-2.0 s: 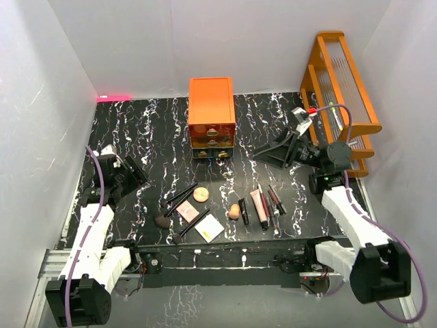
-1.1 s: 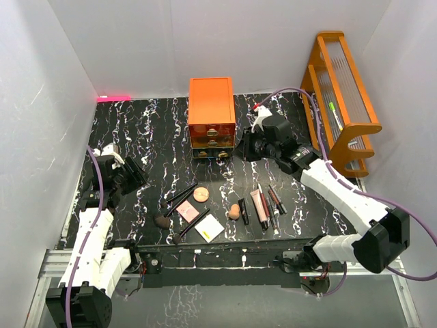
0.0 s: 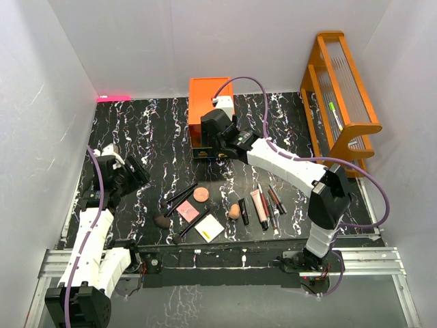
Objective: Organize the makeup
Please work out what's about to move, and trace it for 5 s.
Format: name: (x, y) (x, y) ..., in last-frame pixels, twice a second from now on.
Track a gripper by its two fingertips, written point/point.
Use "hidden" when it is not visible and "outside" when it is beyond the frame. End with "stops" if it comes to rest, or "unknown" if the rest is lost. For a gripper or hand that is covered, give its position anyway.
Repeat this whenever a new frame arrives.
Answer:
clear drawer with gold handle: (212, 115) (212, 115) (212, 115) (212, 116) (212, 122) (212, 136) (212, 143) stops
robot's right gripper: (206, 137)/(223, 136) (205, 134)/(222, 134) (206, 131)/(221, 131) (208, 131)/(218, 131) (208, 140)/(218, 140) (208, 155)/(219, 155) (207, 163)/(218, 163) (203, 171)/(225, 170) (207, 201)/(226, 192) (206, 234)/(225, 219) (205, 236)/(224, 221)

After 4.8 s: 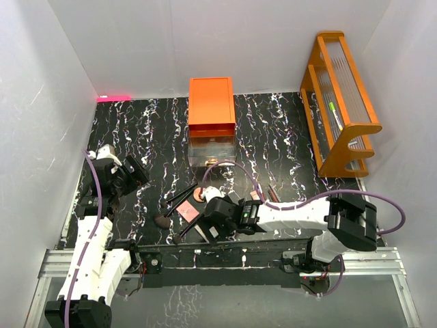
white square palette: (209, 228) (209, 228) (208, 230) (201, 218) (207, 148) (213, 129) (214, 133) (210, 138) (209, 140) stops
robot's right gripper: (207, 237)/(226, 221) (202, 236)/(220, 220) (200, 236)/(213, 224) (192, 230)/(208, 216) (190, 140)/(212, 132) (204, 130)/(224, 125) (204, 135)/(223, 130) (201, 137)/(220, 132) (200, 146)/(219, 140) (201, 146)/(220, 140) (200, 144)/(222, 137)

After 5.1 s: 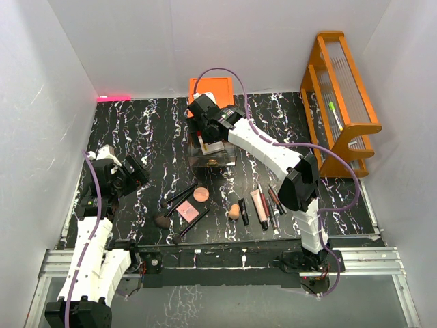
pink square palette: (188, 211) (188, 211) (188, 211) (188, 211) hidden hidden hidden hidden hidden hidden (212, 133)
robot's left gripper: (130, 184)/(148, 173) (130, 184)/(148, 173) (128, 184)/(147, 173) (121, 183)/(140, 171) stops
robot's right gripper: (200, 143)/(222, 137) (198, 136)/(221, 129) (177, 207)/(194, 189) (184, 222)/(200, 205) (183, 225)/(199, 208) (178, 223)/(193, 207) (180, 220)/(190, 210) (170, 209)/(180, 200) (178, 158)/(192, 151) (211, 122)/(225, 119) (208, 136)/(221, 132)

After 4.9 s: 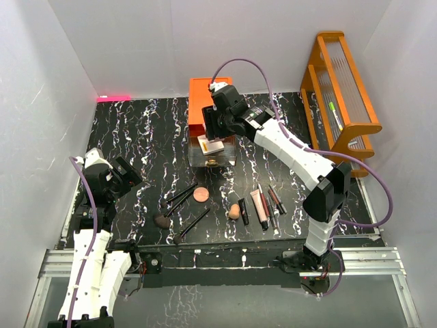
peach makeup sponge: (234, 212) (234, 212) (234, 212) (234, 212) (234, 212) (234, 212) (234, 212) (234, 212) (233, 212) (231, 213) (218, 193)
robot's right gripper: (208, 135)/(222, 131) (208, 141)/(220, 137) (208, 143)/(224, 138) (207, 139)/(225, 133) (248, 155)/(251, 154) (238, 196)/(252, 195) (230, 208)/(242, 207) (233, 209)/(244, 209) (232, 212)/(240, 212) (231, 213)/(233, 213) (213, 207)/(215, 207)

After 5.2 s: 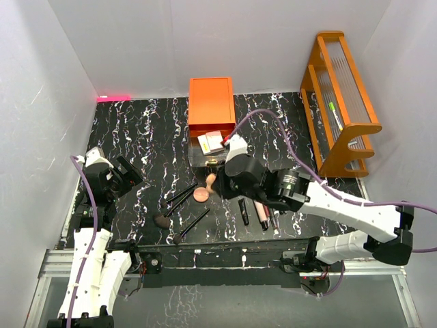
peach makeup sponge: (212, 183) (235, 134) (229, 135) hidden (223, 126) (223, 126) (222, 127) (222, 127) (222, 127) (222, 127) hidden
robot's right gripper: (213, 184)/(215, 184) (236, 135)/(238, 134) (229, 133)/(232, 132) (217, 136)/(230, 133) (196, 208)/(205, 199) (200, 213)/(211, 206) (190, 207)/(200, 199) (195, 210)/(203, 202) (195, 204)/(206, 195) (197, 199)/(202, 195) (196, 207)/(198, 206)

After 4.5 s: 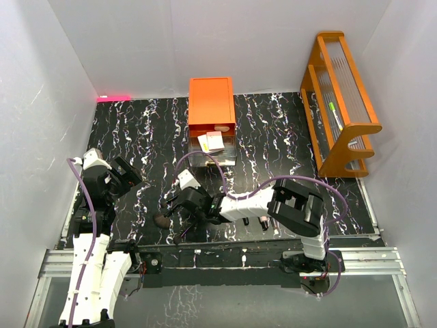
round peach powder puff: hidden hidden (201, 148) (213, 126) (203, 138) (198, 152) (198, 152) (198, 152) (198, 151) (198, 149) (199, 146)
robot's left gripper: (118, 182)/(137, 170) (118, 182)/(137, 170) (118, 182)/(137, 170) (119, 182)/(138, 170) (121, 182)/(139, 169) (122, 181)/(140, 169) (149, 133)/(150, 133) (174, 90)/(174, 90) (198, 94)/(198, 94) (196, 102)/(196, 102) (196, 103)/(197, 103)
robot's right gripper: (197, 199)/(201, 196) (196, 208)/(197, 207) (197, 162)/(198, 161) (206, 123)/(207, 122) (200, 135)/(204, 133) (203, 135)/(208, 133) (228, 141)/(230, 140) (235, 170)/(236, 169) (235, 177)/(236, 177) (235, 177)/(236, 177) (230, 164)/(231, 164)

